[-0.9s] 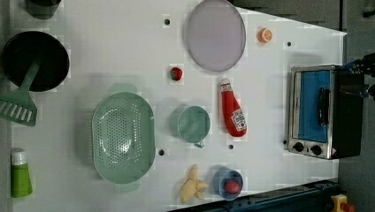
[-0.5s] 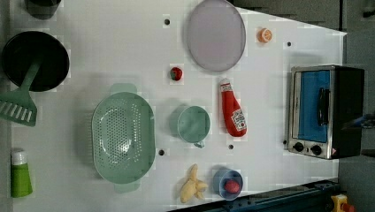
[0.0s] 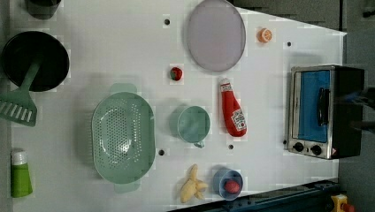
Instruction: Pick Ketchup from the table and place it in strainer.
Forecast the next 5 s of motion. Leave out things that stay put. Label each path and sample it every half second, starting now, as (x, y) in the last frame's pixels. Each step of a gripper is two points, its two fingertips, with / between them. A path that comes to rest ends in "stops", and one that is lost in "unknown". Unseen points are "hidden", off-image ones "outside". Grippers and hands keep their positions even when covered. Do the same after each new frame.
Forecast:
red ketchup bottle: (233, 110) (233, 110) (233, 110) (233, 110) (233, 110) (237, 107) (270, 102) (278, 92) (183, 119) (144, 133) (125, 135)
black robot gripper: (339, 99)/(351, 125) (281, 111)/(296, 120) (243, 112)/(261, 111) (233, 109)/(251, 108) (223, 117)/(241, 115) (226, 116)/(242, 115) (256, 114)/(273, 112) (258, 105)/(280, 109) (165, 134)/(185, 137) (127, 147)/(146, 149) (121, 147)/(142, 148)

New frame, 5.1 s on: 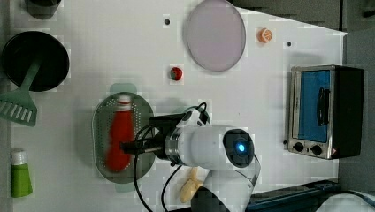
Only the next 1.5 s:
black robot gripper: (120, 146)/(142, 147) (167, 131)/(191, 133) (237, 109)/(254, 121) (325, 84)/(329, 111)

